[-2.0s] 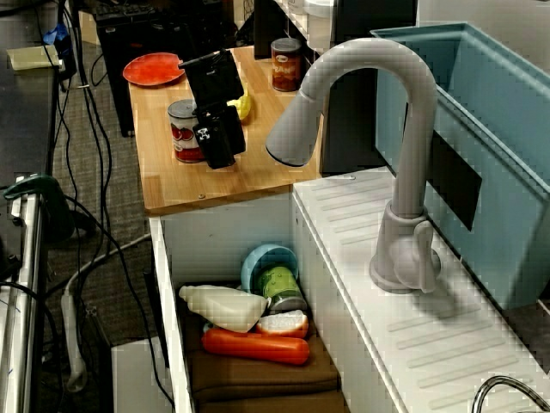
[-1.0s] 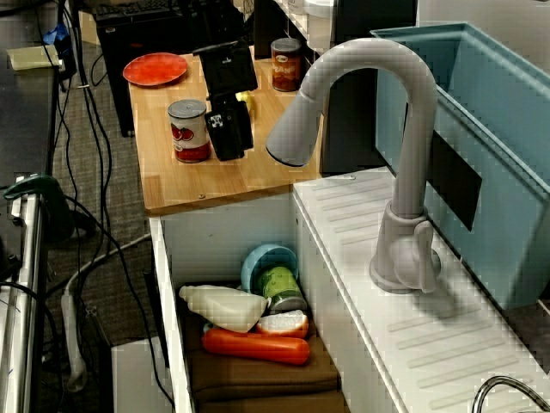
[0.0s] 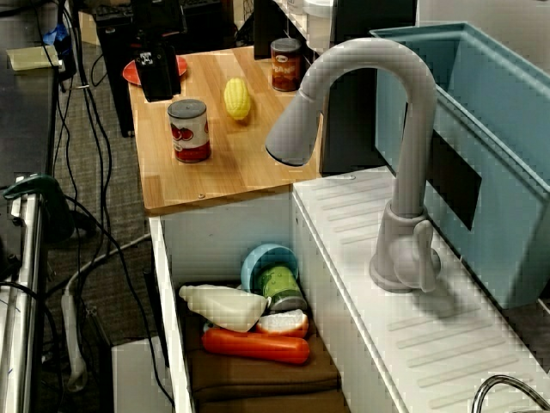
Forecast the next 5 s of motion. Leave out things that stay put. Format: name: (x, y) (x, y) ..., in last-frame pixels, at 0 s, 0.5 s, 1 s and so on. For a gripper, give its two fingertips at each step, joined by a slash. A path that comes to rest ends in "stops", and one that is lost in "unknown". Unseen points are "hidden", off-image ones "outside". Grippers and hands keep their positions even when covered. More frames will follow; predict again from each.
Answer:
red and white tomato can: (190, 131) (190, 131) (190, 131) (190, 131) (190, 131) (190, 131) (192, 130) (200, 128) (217, 126) (244, 120) (258, 115)
black robot gripper: (160, 101)/(170, 93) (149, 118)/(160, 105) (137, 136)/(150, 117) (143, 144)/(151, 126) (148, 152)/(152, 136) (151, 158)/(154, 142) (159, 161)/(162, 145) (177, 161)/(180, 145) (201, 165)/(204, 150) (229, 163)/(231, 148) (243, 156)/(245, 142)

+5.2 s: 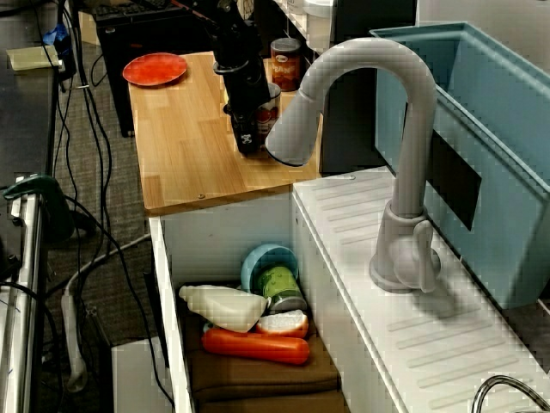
red and white tomato can: (264, 113) (276, 108) stops
black robot gripper: (249, 153)/(251, 139) (266, 152)/(267, 138) (254, 148)/(255, 135) (229, 133)/(230, 122) (209, 109)/(207, 102) (209, 89)/(198, 85) (219, 87)/(197, 86) (225, 84)/(198, 85) (236, 83)/(207, 86) (246, 85)/(216, 88) (250, 94)/(219, 96)

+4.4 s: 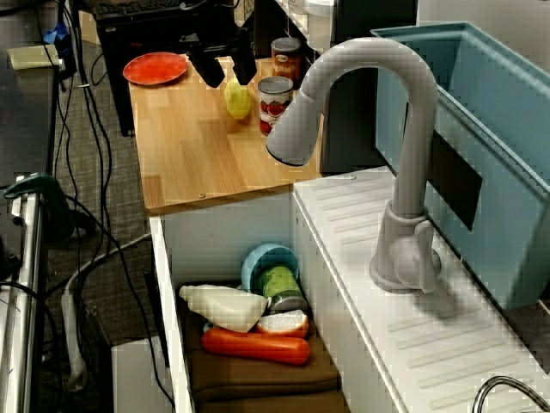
yellow toy corn cob: (237, 99) (237, 99) (237, 99) (238, 99) (239, 99) (239, 100) (239, 99) (233, 97) (223, 87) (216, 76) (215, 80)
black robot gripper: (246, 83)/(216, 86) (249, 92)/(218, 94) (251, 97)/(220, 99) (252, 98)/(220, 100) (255, 102)/(223, 103) (254, 105)/(222, 104) (251, 104)/(225, 101) (243, 101)/(218, 97) (227, 91)/(206, 85) (217, 79)/(199, 72) (214, 83)/(199, 75)

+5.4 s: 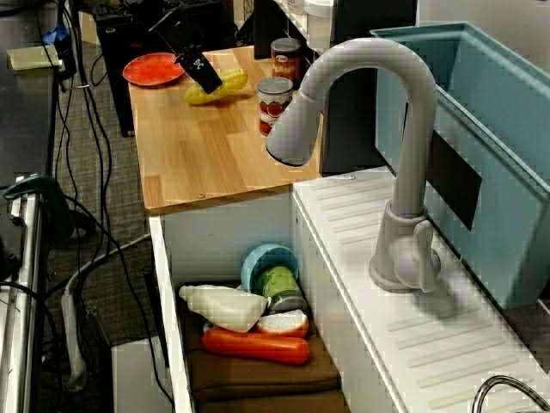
yellow toy corn cob: (217, 86) (218, 95) (221, 104) (226, 111) (231, 119) (233, 126) (227, 118) (216, 120) (206, 123) (202, 128) (202, 135)
black robot gripper: (214, 90)/(201, 80) (212, 99)/(209, 86) (213, 106)/(216, 92) (218, 112)/(222, 99) (223, 118)/(229, 105) (225, 127)/(233, 113) (217, 119)/(227, 105) (206, 121)/(218, 107) (194, 122)/(209, 109) (189, 127)/(205, 114) (189, 133)/(205, 120)

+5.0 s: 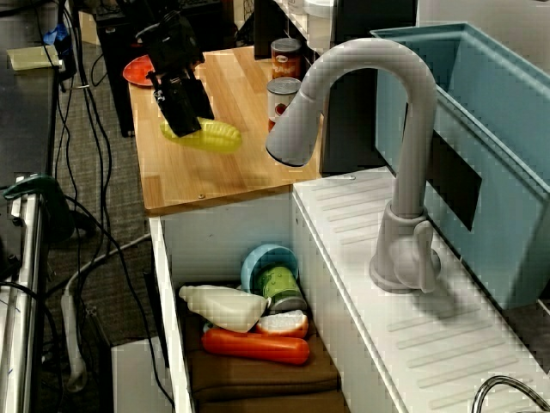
yellow toy corn cob: (202, 135) (204, 149) (205, 155) (202, 163) (199, 165) (190, 169) (191, 181) (193, 194) (193, 204) (188, 208) (182, 212)
black robot gripper: (189, 133)/(205, 120) (190, 148)/(209, 133) (190, 155)/(210, 140) (187, 164)/(208, 149) (180, 166)/(205, 151) (168, 169)/(196, 155) (166, 181)/(195, 165) (167, 196)/(197, 176) (165, 206)/(196, 184) (159, 209)/(191, 189) (152, 213)/(187, 194)

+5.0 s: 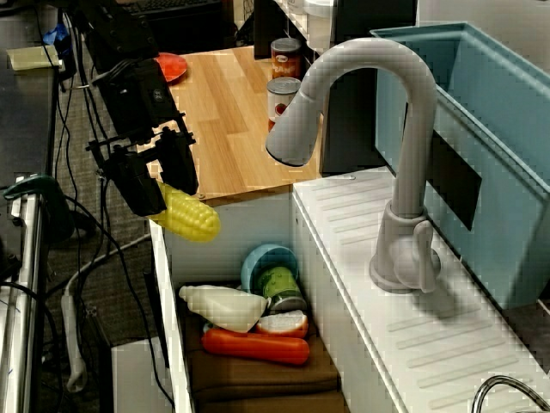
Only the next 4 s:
yellow toy corn cob: (182, 212) (190, 230) (198, 248) (206, 267) (216, 273) (227, 276) (240, 279) (255, 285) (269, 292)
black robot gripper: (152, 213)/(187, 194) (159, 232)/(194, 211) (166, 251)/(202, 229) (173, 271)/(210, 246) (183, 276)/(220, 251) (194, 280)/(232, 255) (207, 281)/(245, 257) (221, 287)/(258, 261) (235, 293)/(272, 266)

